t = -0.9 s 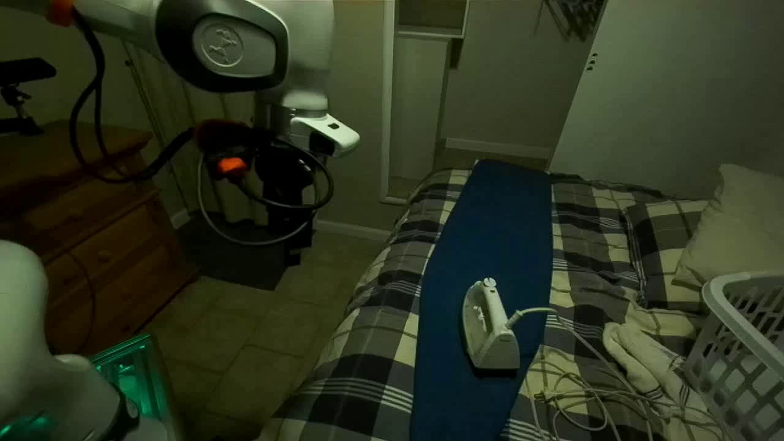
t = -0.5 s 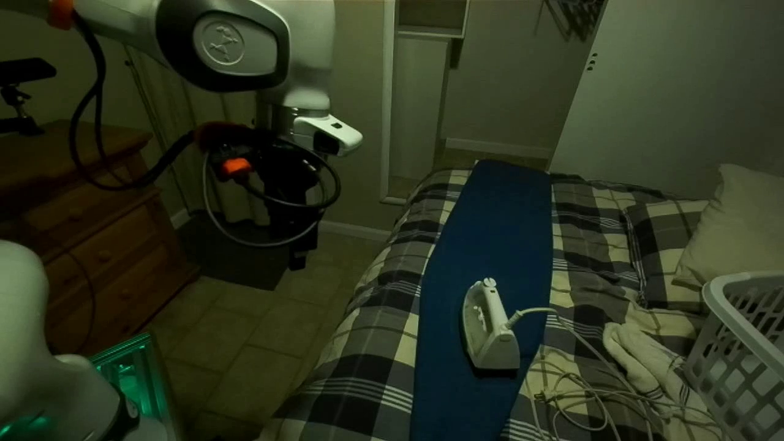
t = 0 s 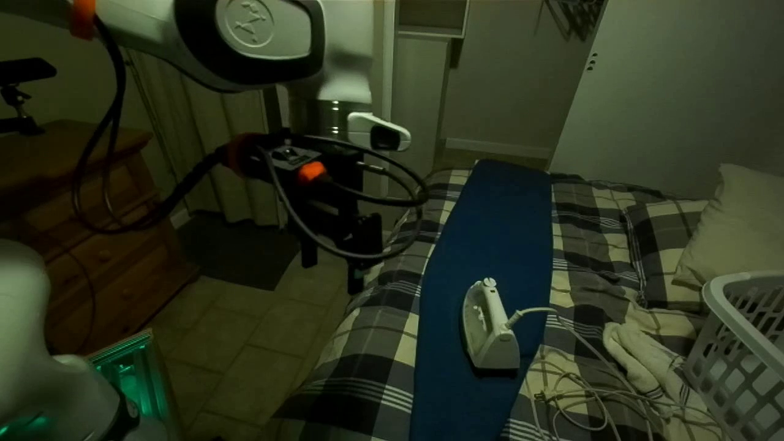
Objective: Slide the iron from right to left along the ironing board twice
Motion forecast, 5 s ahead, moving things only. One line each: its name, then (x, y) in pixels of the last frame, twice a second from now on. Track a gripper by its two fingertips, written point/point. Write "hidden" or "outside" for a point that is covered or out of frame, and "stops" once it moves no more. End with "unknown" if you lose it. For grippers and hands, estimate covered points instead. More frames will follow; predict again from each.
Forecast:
gripper: (356, 292)/(314, 268) (421, 280)/(366, 267) (433, 284)/(378, 270) (503, 285)/(444, 279) (506, 282)/(454, 276) (511, 285)/(465, 283) (519, 293)/(476, 291) (521, 300)/(479, 297) (517, 305)/(478, 302) (507, 306)/(487, 304) (504, 307)/(489, 305)

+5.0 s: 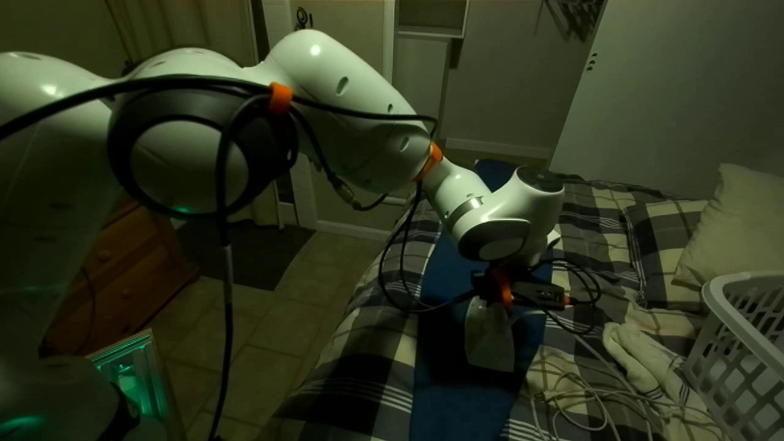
white iron: (490, 330) (473, 346) (455, 384) (450, 402) (450, 372) (448, 340) (449, 317) (451, 333) (452, 360) (456, 374) (459, 388)
gripper: (504, 307)/(489, 305) (490, 323)/(474, 318) (473, 359)/(456, 352) (469, 377)/(452, 369) (469, 356)/(452, 352) (459, 315)/(444, 313) (458, 292)/(444, 292) (464, 305)/(449, 304) (460, 346)/(444, 340) (468, 377)/(451, 367) (475, 363)/(458, 356)

